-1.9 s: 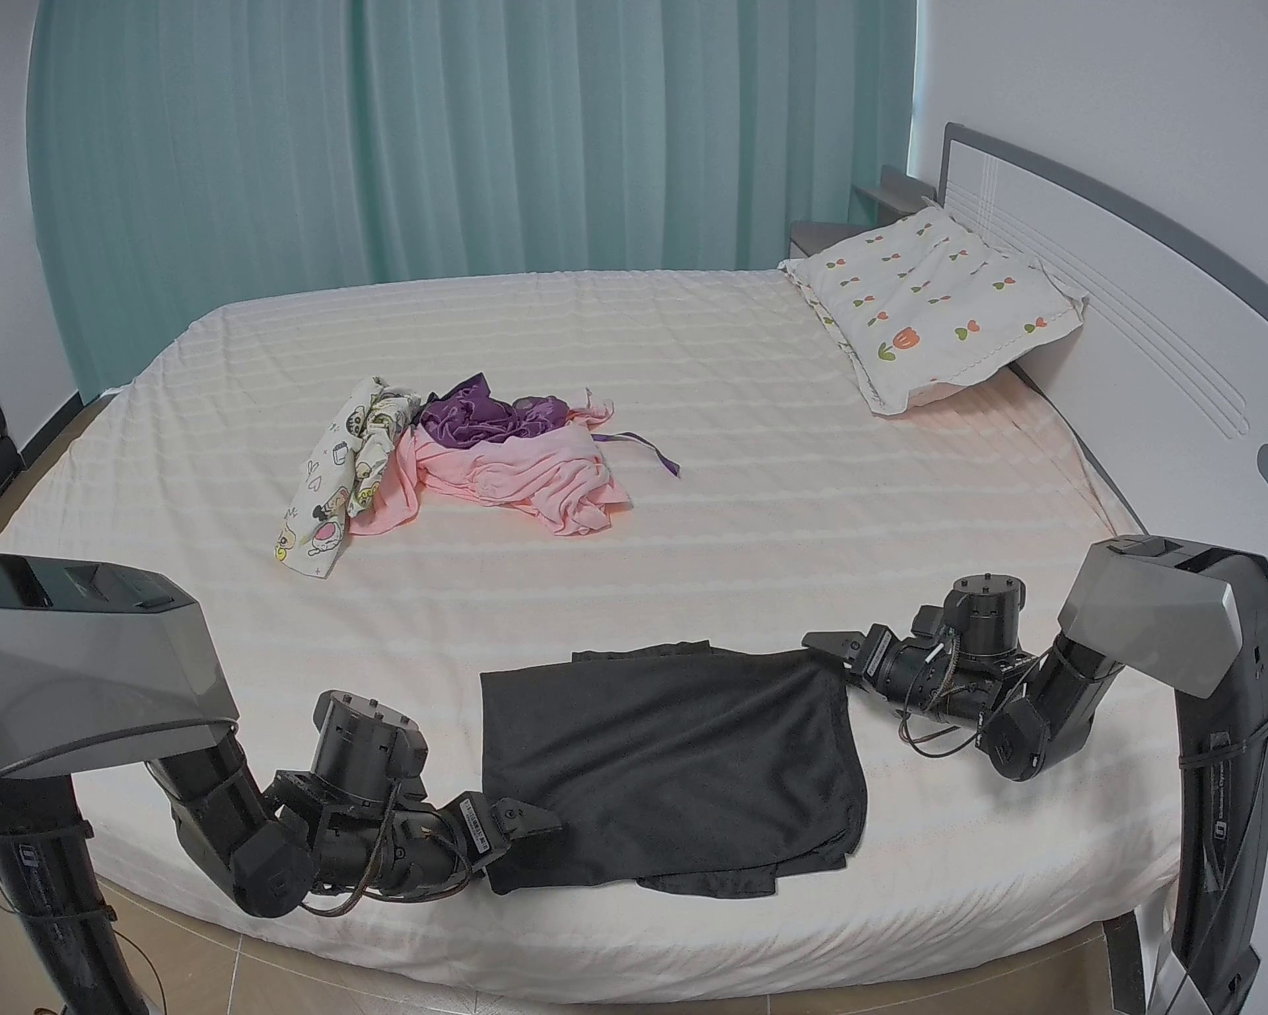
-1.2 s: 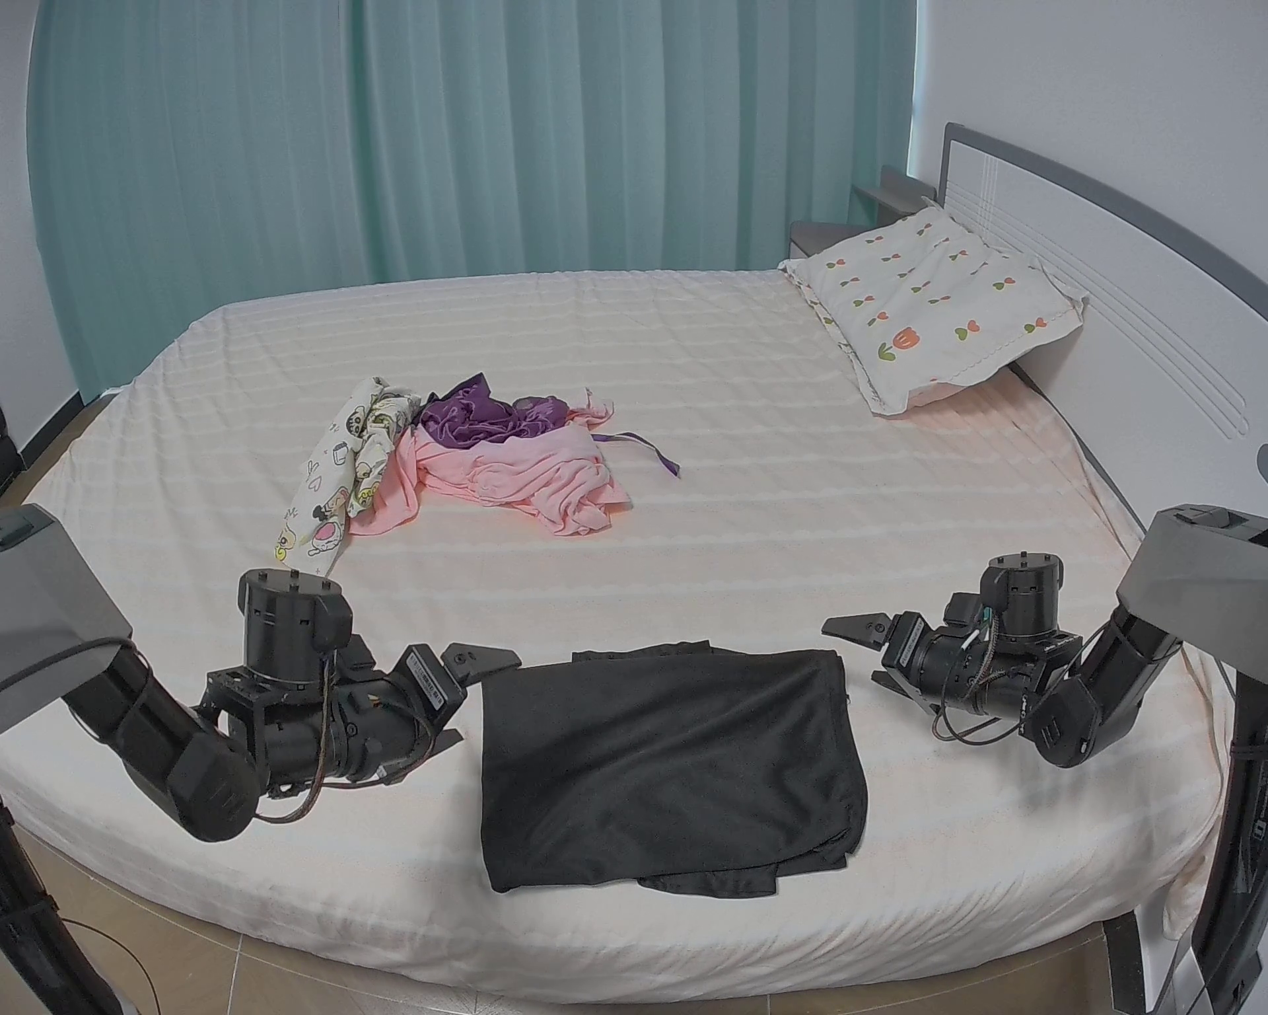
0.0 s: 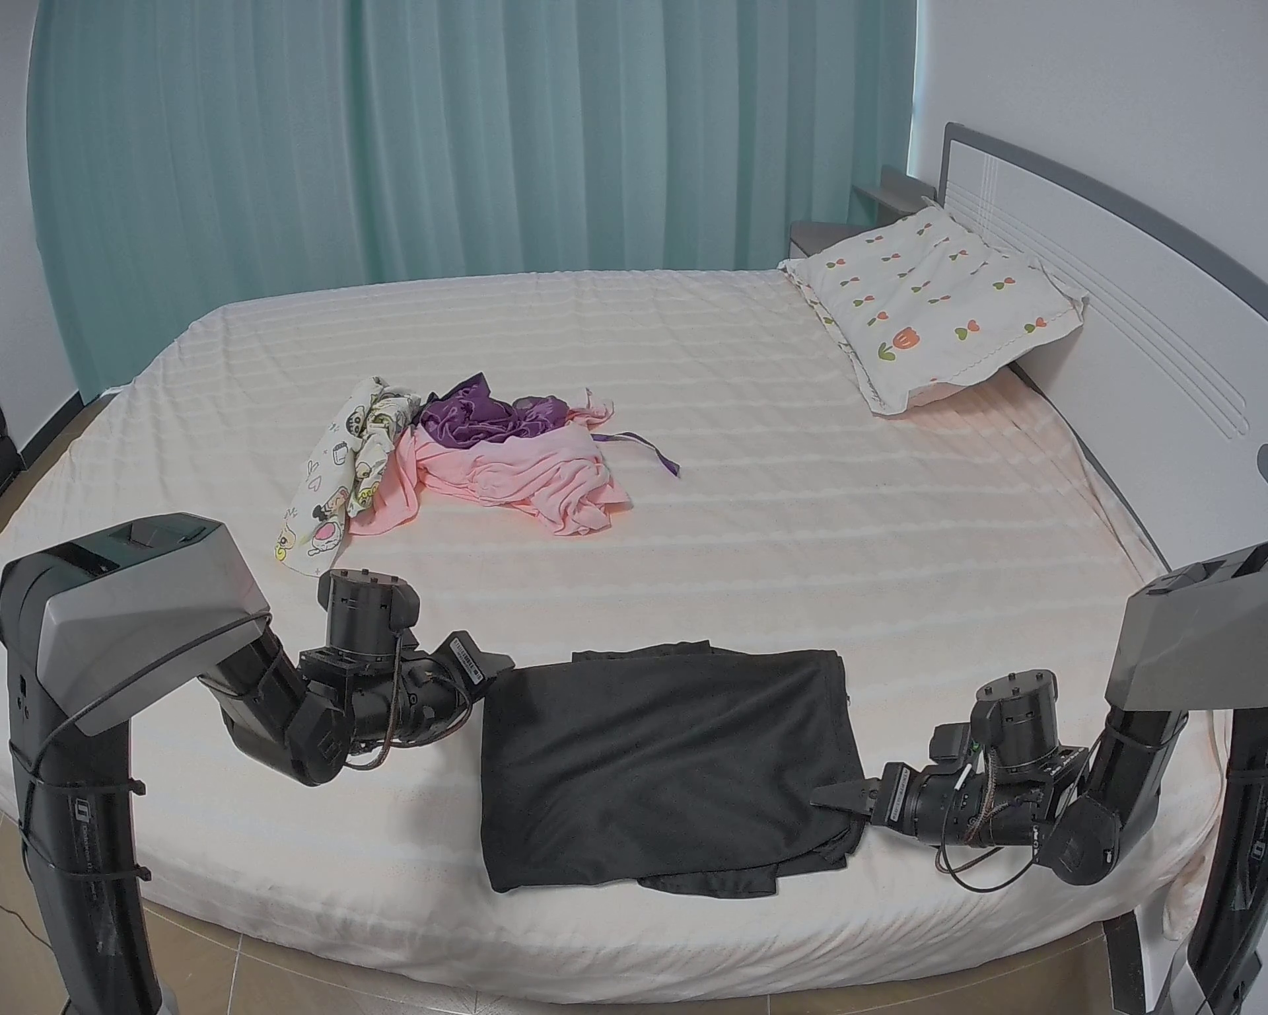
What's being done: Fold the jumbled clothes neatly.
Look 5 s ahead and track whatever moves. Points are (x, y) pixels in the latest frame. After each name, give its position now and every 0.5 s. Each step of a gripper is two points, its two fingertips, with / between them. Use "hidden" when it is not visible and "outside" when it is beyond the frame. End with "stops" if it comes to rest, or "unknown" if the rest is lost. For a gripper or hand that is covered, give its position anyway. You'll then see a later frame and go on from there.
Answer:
robot's left gripper: (486, 690)/(513, 663) (490, 663)/(493, 660) (475, 679)/(507, 647) (476, 708)/(536, 654) (492, 744)/(565, 712) (509, 750)/(585, 720) (521, 751)/(598, 723) (554, 740)/(559, 738) (537, 748)/(542, 746) (526, 742)/(532, 740) (510, 742)/(515, 740)
robot's right gripper: (814, 791)/(855, 810) (843, 822)/(847, 824) (820, 810)/(865, 825) (828, 761)/(882, 789) (830, 763)/(883, 791) (829, 766)/(883, 794) (829, 766)/(883, 794) (831, 764)/(884, 793) (835, 759)/(887, 791) (841, 752)/(892, 786) (844, 749)/(894, 784)

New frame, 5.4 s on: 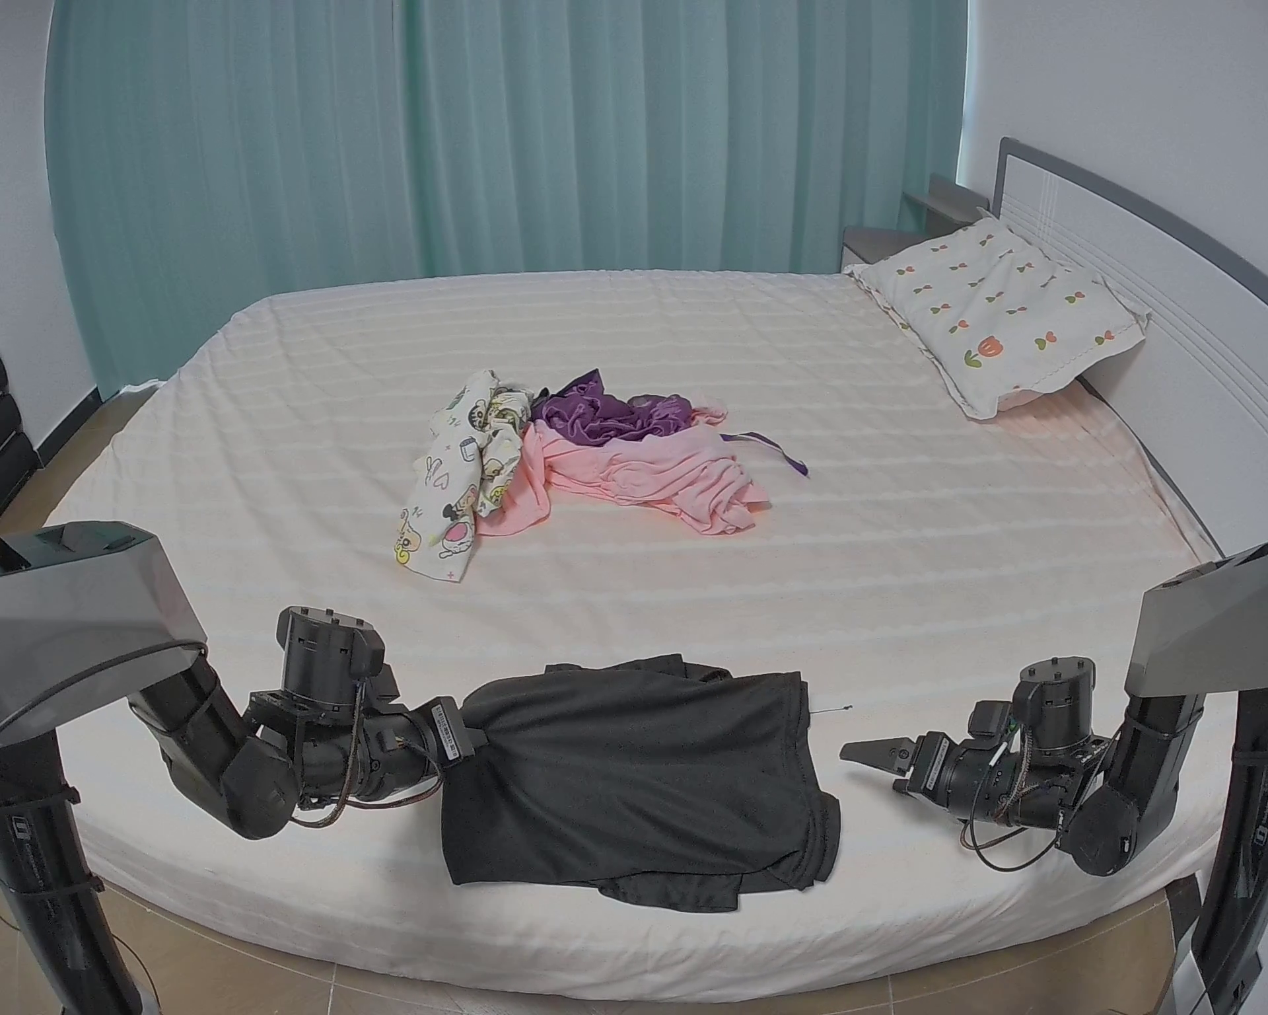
black folded garment: (634, 781) (616, 783) (600, 787) (602, 798) (603, 804) (604, 803) (616, 795) stops
robot's left gripper: (478, 740)/(483, 738) (458, 740)/(463, 738) (444, 748)/(449, 745) (414, 780)/(469, 739) (369, 765)/(422, 709) (371, 781)/(422, 725) (374, 788)/(426, 733) (375, 790)/(427, 736) stops
robot's right gripper: (846, 748)/(896, 783) (846, 747)/(896, 781) (846, 747)/(896, 781) (835, 746)/(885, 779) (745, 698)/(804, 731) (729, 700)/(761, 718) (767, 671)/(770, 674) (750, 651)/(794, 687) (763, 701)/(822, 741) (739, 832)/(811, 854) (783, 884)/(788, 885)

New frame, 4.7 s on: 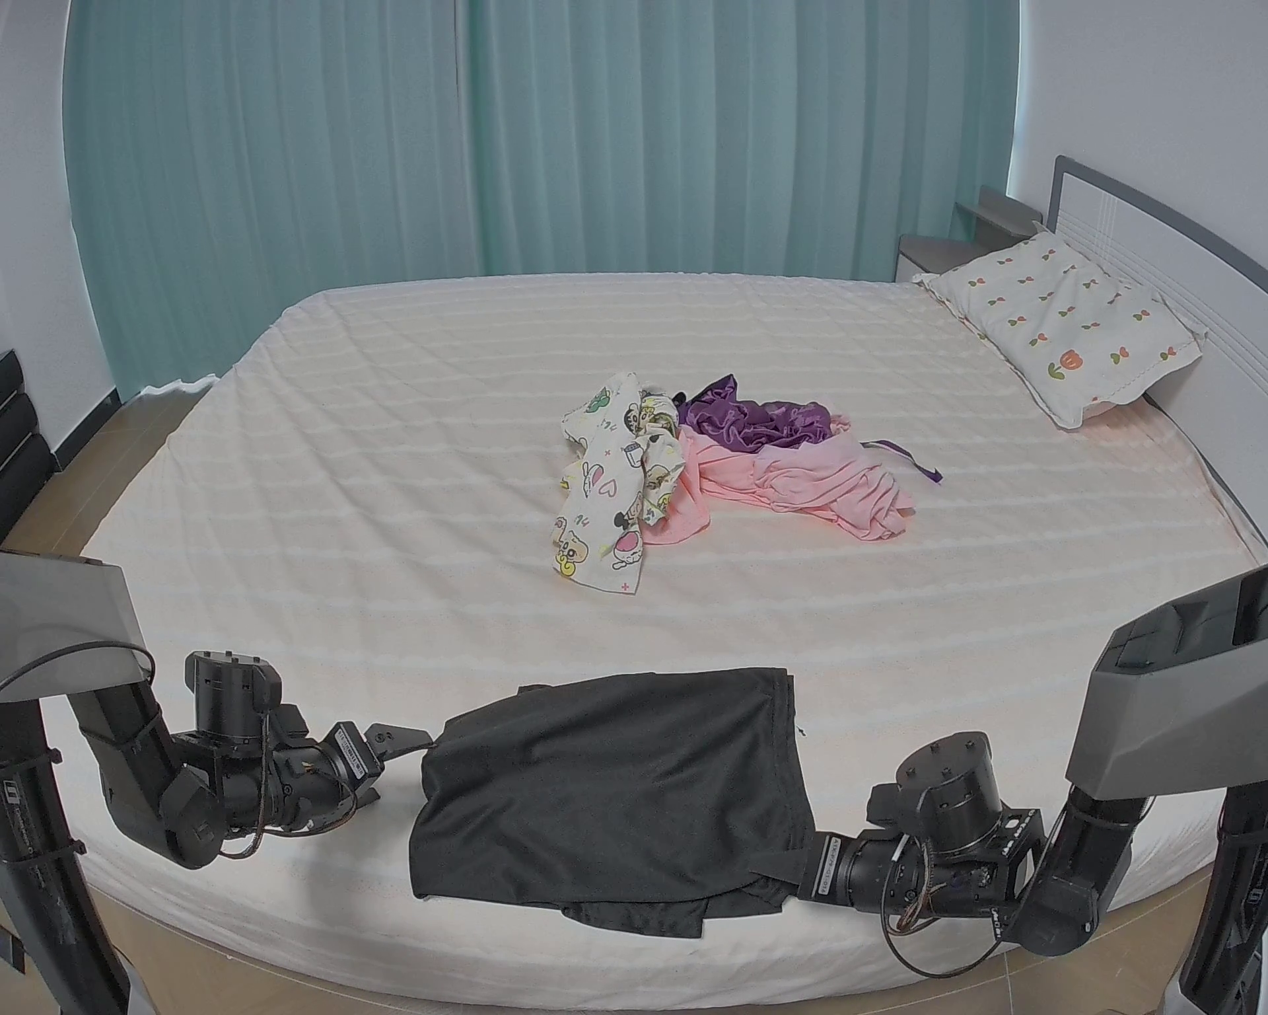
robot's left gripper: (378, 793)/(431, 741) (380, 796)/(432, 743) (376, 775)/(427, 722) (331, 702)/(379, 643) (218, 685)/(274, 628) (70, 701)/(136, 669) outside/(46, 750) (9, 833)/(84, 835) (67, 835)/(158, 884) (54, 844)/(144, 878) (58, 848)/(147, 881)
robot's right gripper: (753, 857)/(793, 867) (789, 891)/(795, 892) (770, 865)/(848, 878) (838, 765)/(908, 793) (968, 676)/(1023, 702) (1114, 734)/(1166, 720) (1172, 846)/(1232, 805) (1202, 839)/outside (1193, 855)/(1263, 796) (1189, 857)/(1257, 812) (1192, 854)/(1260, 808)

